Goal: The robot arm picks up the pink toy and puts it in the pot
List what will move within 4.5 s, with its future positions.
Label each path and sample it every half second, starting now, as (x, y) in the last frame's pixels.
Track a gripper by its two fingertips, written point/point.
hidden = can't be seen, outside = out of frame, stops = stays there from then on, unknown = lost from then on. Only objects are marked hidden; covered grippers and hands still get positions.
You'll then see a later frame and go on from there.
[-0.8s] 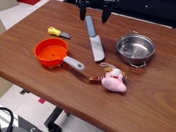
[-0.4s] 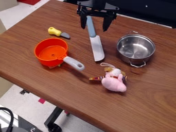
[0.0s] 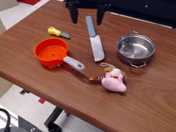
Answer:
pink plush toy: (114, 80) (114, 80) (114, 80) (113, 80) (106, 77) (107, 74) (121, 37) (128, 41) (138, 44) (134, 46)
black robot gripper: (75, 24)/(99, 25) (94, 47)/(119, 53) (101, 64)/(126, 70) (101, 73)/(124, 79) (98, 74)/(117, 78) (103, 69)/(116, 72) (115, 35)/(128, 35) (122, 38)/(133, 38) (130, 41)/(143, 39) (125, 42)/(145, 39)

